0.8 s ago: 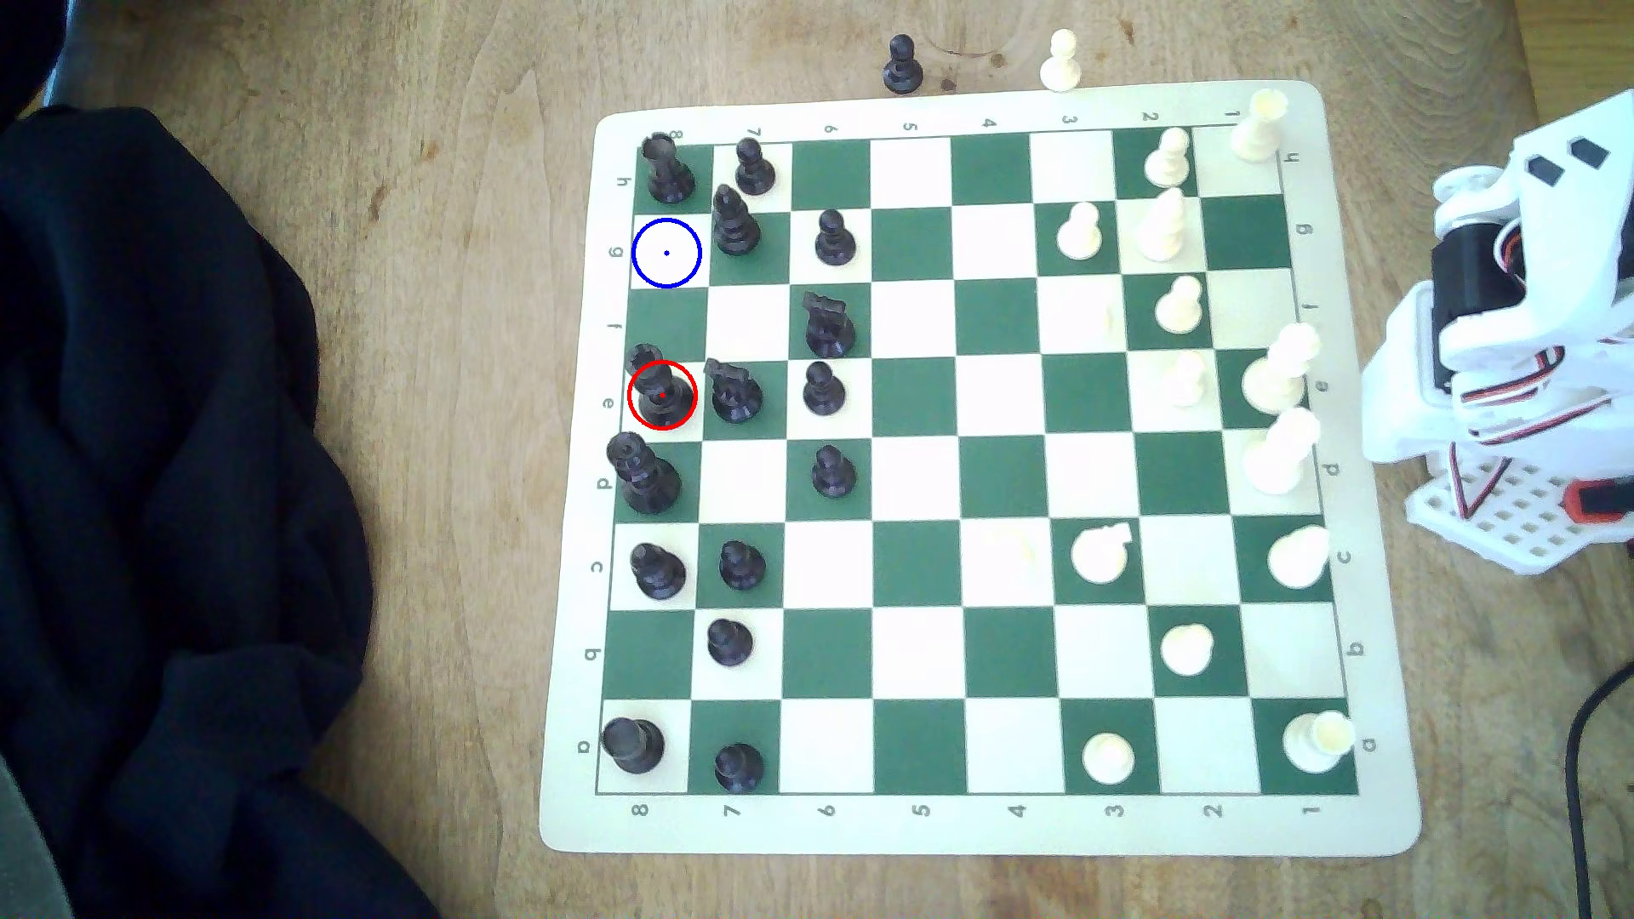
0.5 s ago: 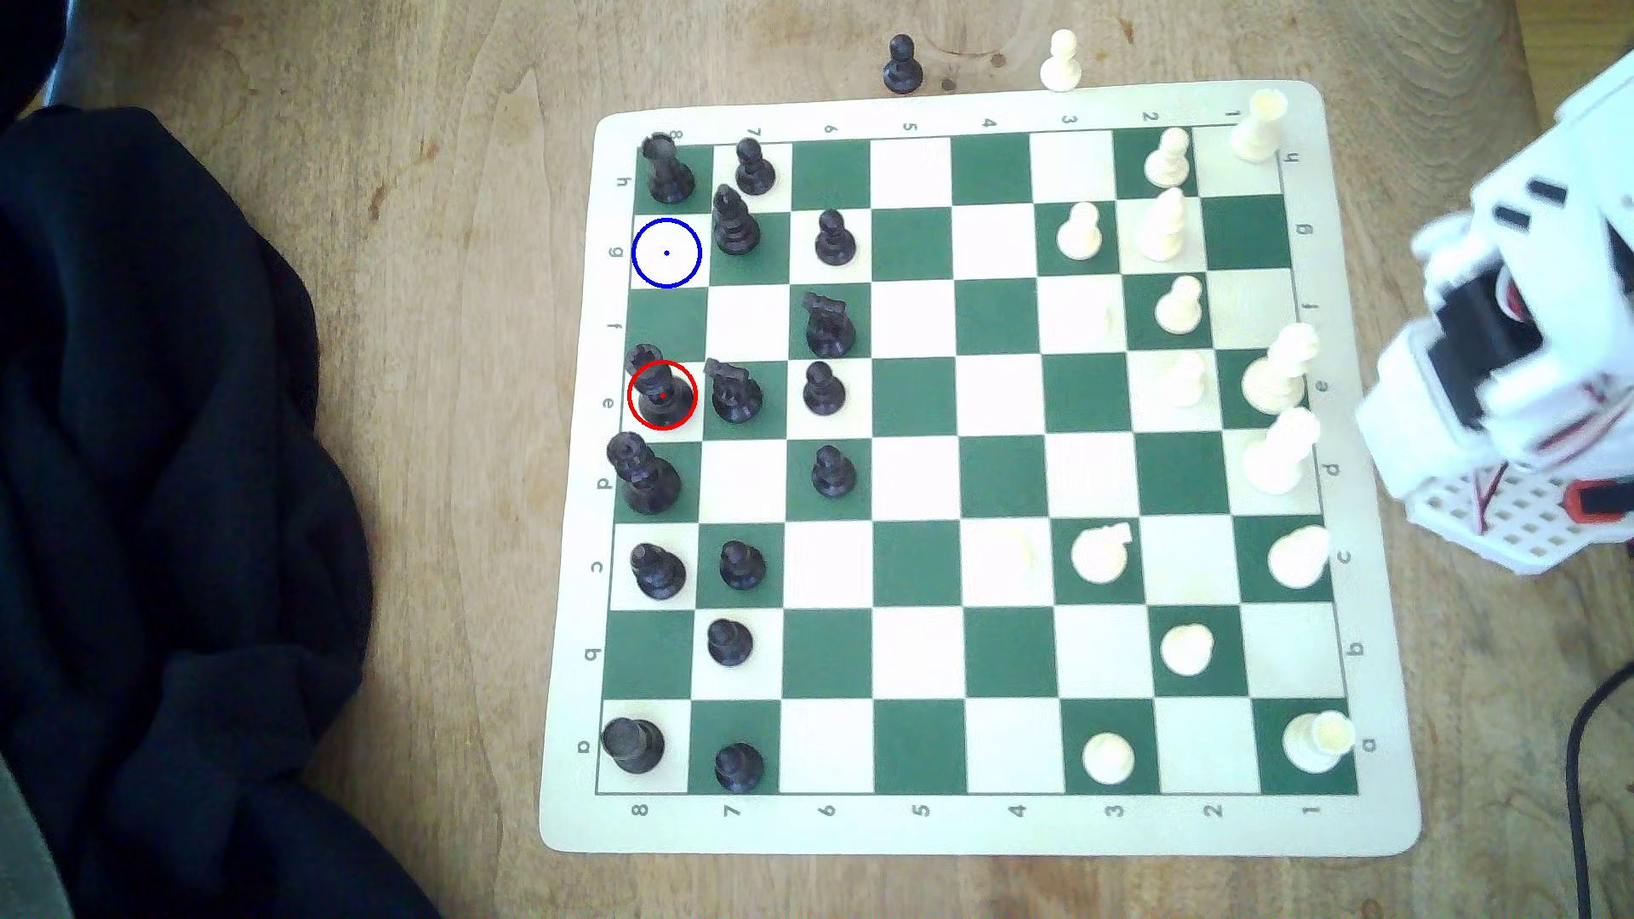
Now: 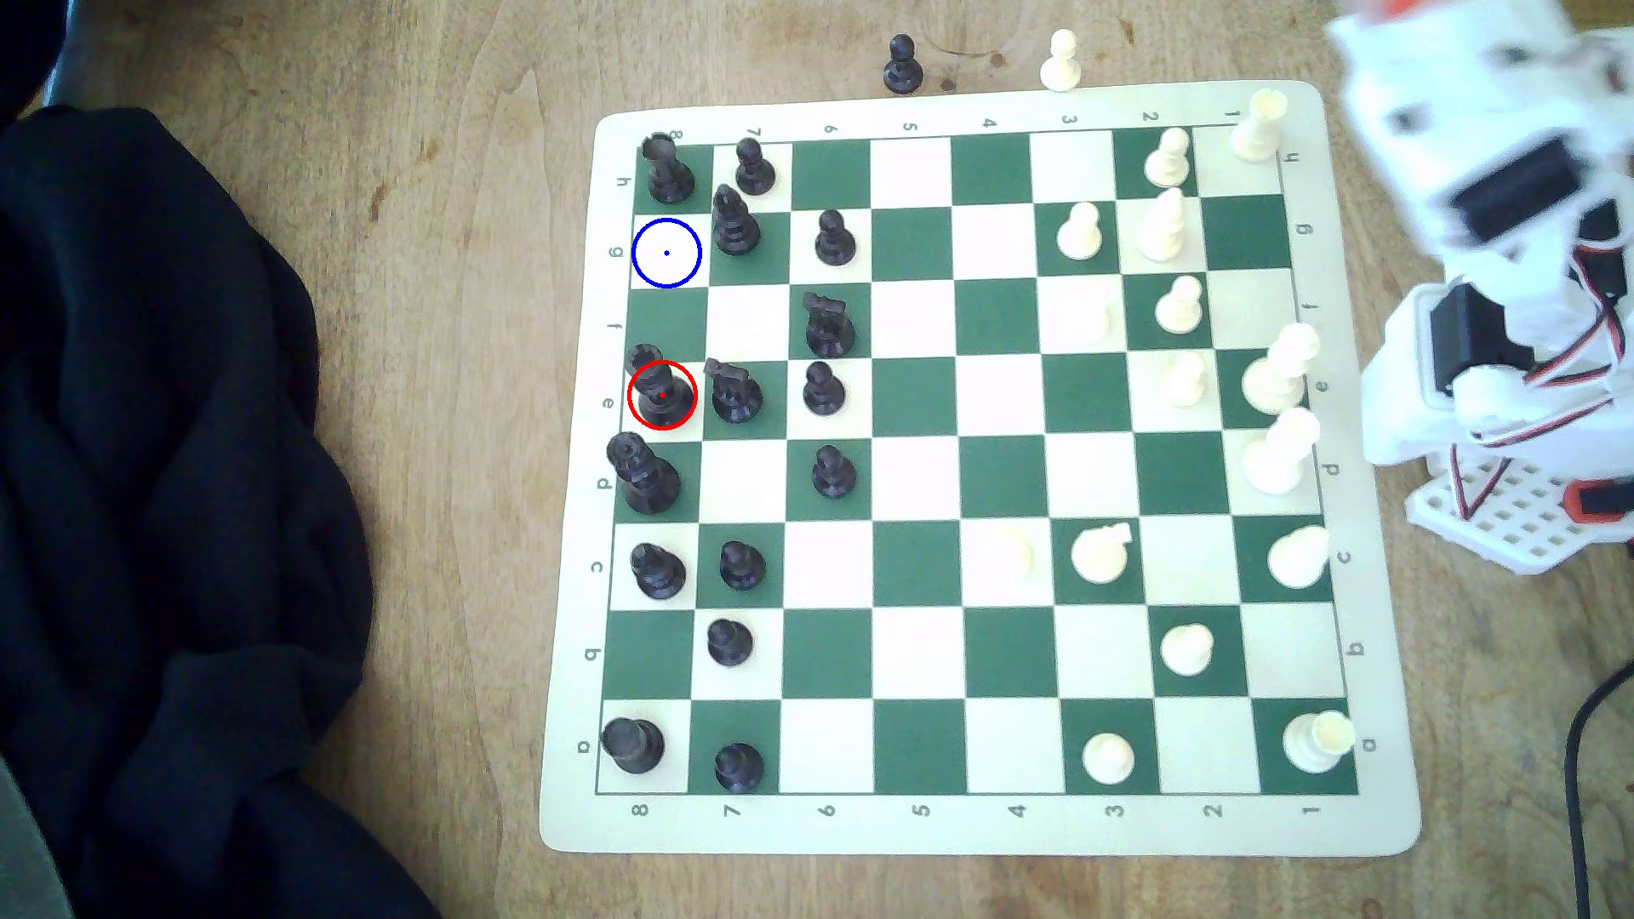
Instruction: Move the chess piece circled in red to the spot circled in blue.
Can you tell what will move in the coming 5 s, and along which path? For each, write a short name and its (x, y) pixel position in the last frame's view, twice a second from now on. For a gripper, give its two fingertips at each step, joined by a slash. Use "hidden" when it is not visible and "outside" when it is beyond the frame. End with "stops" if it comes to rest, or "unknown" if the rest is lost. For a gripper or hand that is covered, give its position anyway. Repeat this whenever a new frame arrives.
gripper: outside outside (881, 194)/(881, 194) (736, 257)/(743, 233) (643, 327)/(658, 272) (622, 365)/(637, 309) (620, 378)/(633, 330) (629, 383)/(639, 343) (621, 386)/(631, 352) (621, 385)/(630, 352) (634, 395)/(640, 374)

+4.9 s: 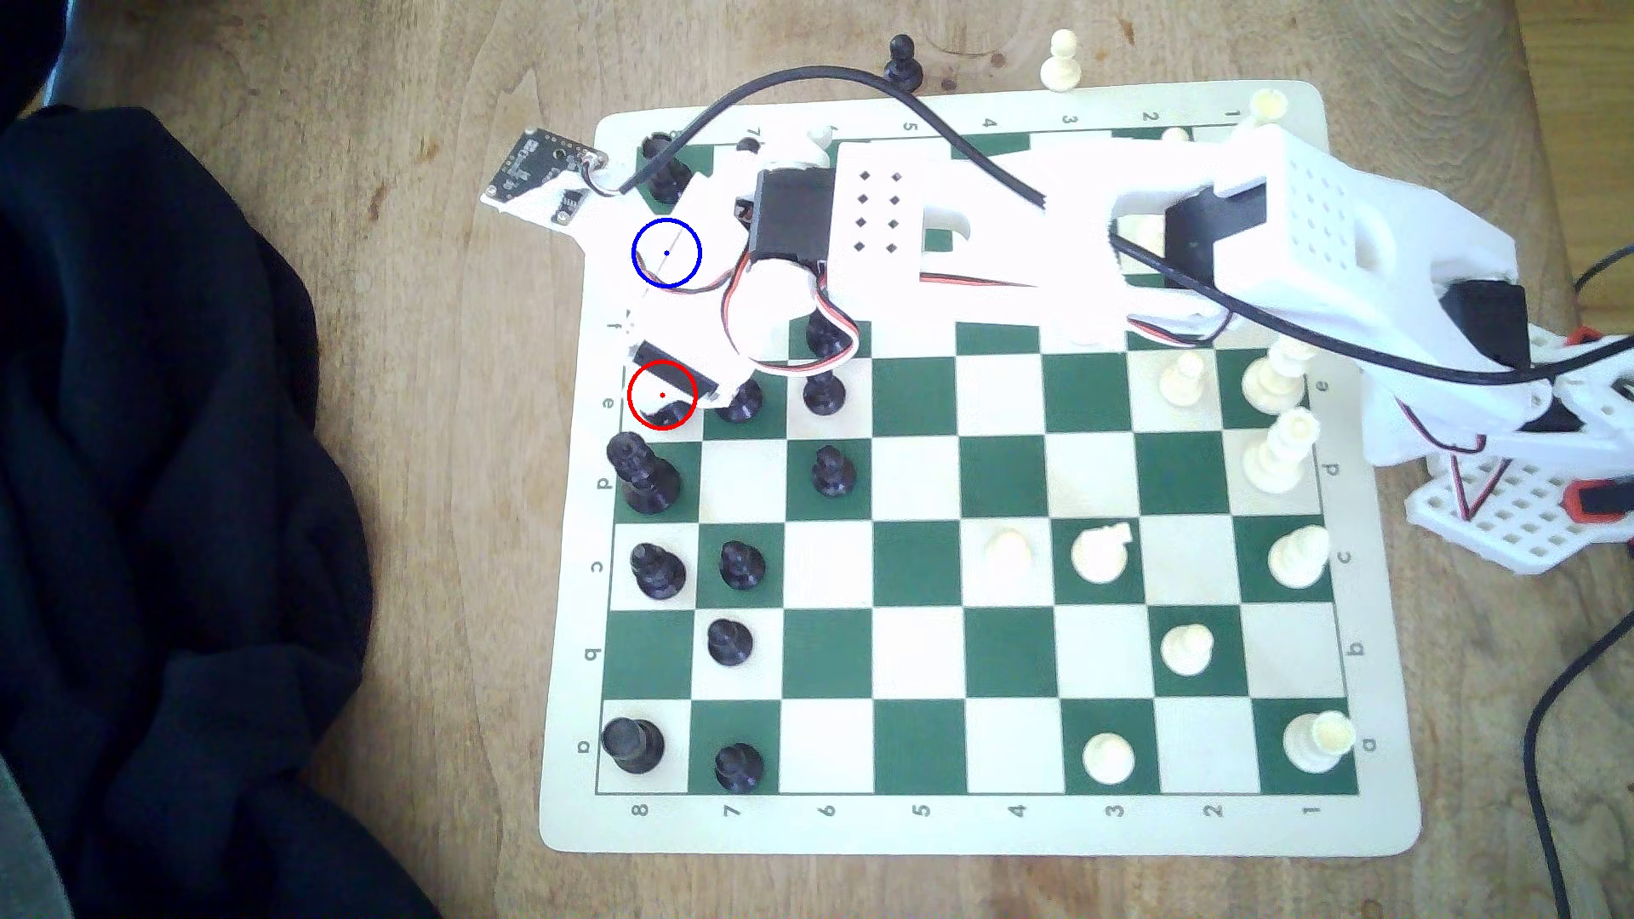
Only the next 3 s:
black chess king: (659, 388) (657, 377) (656, 297) (659, 220) stops
gripper: (638, 396)/(645, 370) (634, 403)/(638, 387) (610, 270)/(616, 254) (645, 222)/(651, 207) stops

